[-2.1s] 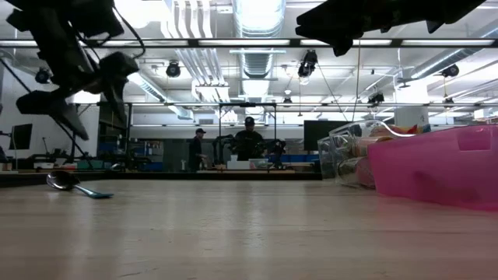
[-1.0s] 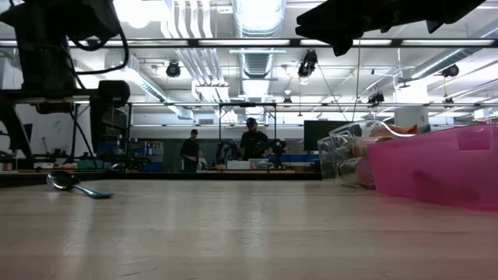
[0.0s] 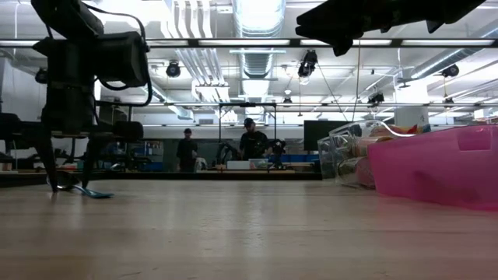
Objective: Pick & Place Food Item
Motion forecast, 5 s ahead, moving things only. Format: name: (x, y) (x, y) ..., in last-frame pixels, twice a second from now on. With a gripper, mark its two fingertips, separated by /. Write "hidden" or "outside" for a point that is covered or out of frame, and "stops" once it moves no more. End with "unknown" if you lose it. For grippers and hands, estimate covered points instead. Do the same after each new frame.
metal spoon with teal handle: (78, 186) (76, 187) (78, 188) (163, 148) (231, 127) (290, 153) (326, 176) (324, 190) (326, 192) (329, 194) (329, 194)
robot's left gripper: (57, 192)/(83, 190) (73, 193)/(79, 192) (80, 192)/(82, 192) (162, 151)/(164, 151) (229, 128)/(230, 127) (317, 140)/(318, 139) (322, 177)/(324, 176) (316, 186)/(317, 185) (315, 187)/(319, 184) (309, 192)/(325, 177) (287, 136)/(302, 122)

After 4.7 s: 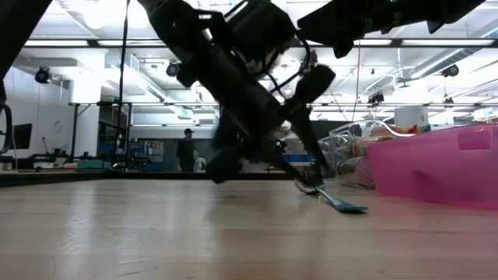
robot's left gripper: (308, 183)/(325, 168) (259, 106)/(273, 95) (216, 72)/(223, 63) (185, 43)/(186, 36) (181, 50)/(181, 34) (181, 52)/(180, 36) (177, 62)/(175, 48) (174, 68)/(172, 56) (173, 69)/(171, 57) stops
robot's right gripper: (296, 25)/(295, 34) (296, 25)/(295, 34) (296, 25)/(295, 34) (296, 25)/(295, 34) (296, 25)/(295, 34) (296, 25)/(295, 34) (296, 22)/(295, 34) (304, 15)/(303, 35) (315, 25)/(320, 43) (296, 85)/(308, 96) (313, 140)/(328, 142)

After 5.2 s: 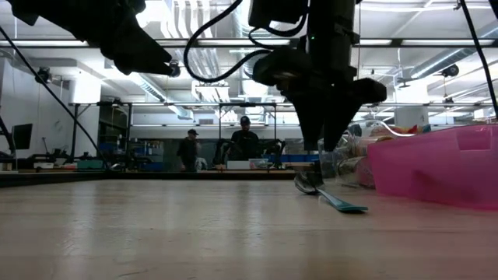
metal spoon with teal handle: (329, 194) (329, 194) (334, 195) (338, 195) (339, 192) (340, 185) (356, 130) (378, 60) hidden hidden hidden
robot's right gripper: (311, 150)/(327, 151) (310, 169)/(329, 170) (311, 185)/(330, 185) (315, 198)/(334, 198) (326, 198)/(327, 198) (324, 197)/(326, 197) (293, 126)/(295, 127) (367, 62)/(368, 63) (443, 68)/(443, 69) (487, 140)/(486, 140) (493, 175)/(492, 175)

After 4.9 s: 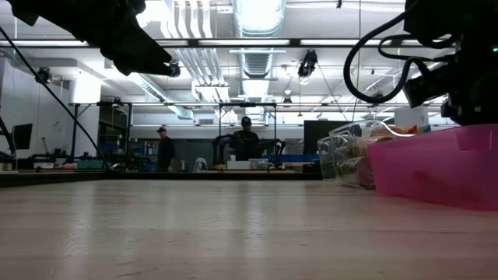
robot's right gripper: (494, 175)/(493, 174) (489, 175)/(488, 175) (487, 176)/(486, 176) (488, 178)/(488, 178) outside (493, 181)/(493, 181) (495, 190)/(495, 188) (494, 191)/(491, 187) (474, 132)/(471, 133) (332, 46)/(335, 59) (268, 20)/(273, 34)

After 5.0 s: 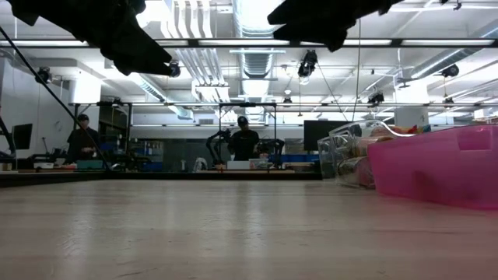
metal spoon with teal handle: hidden hidden hidden hidden hidden hidden hidden hidden hidden (14, 189) (33, 185)
robot's left gripper: (172, 72)/(170, 60) (172, 72)/(170, 60) (172, 71)/(174, 51) (130, 99)/(139, 77) outside/(35, 120) outside outside/(2, 199) outside/(3, 199) outside/(9, 196) (11, 197)/(29, 195) (20, 196)/(22, 196)
robot's right gripper: (268, 20)/(273, 34) (269, 21)/(269, 37) (271, 25)/(270, 40) (273, 30)/(271, 43) (273, 31)/(272, 45) (276, 39)/(274, 50) stops

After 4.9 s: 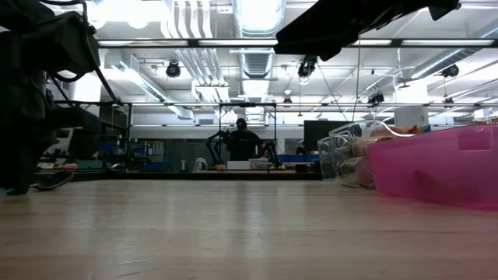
metal spoon with teal handle: (22, 187) (75, 177) (158, 164) (197, 173) (197, 190) (196, 194) (197, 194) (198, 194) (198, 192) (204, 192) (203, 193)
robot's left gripper: (20, 196)/(21, 196) (84, 179)/(85, 178) (171, 161)/(172, 160) (214, 174)/(215, 173) (209, 200)/(210, 200) (212, 198)/(213, 197) (213, 198)/(214, 197) (214, 197)/(215, 196) (212, 195)/(213, 195) (216, 195)/(218, 194) (196, 200)/(225, 189)

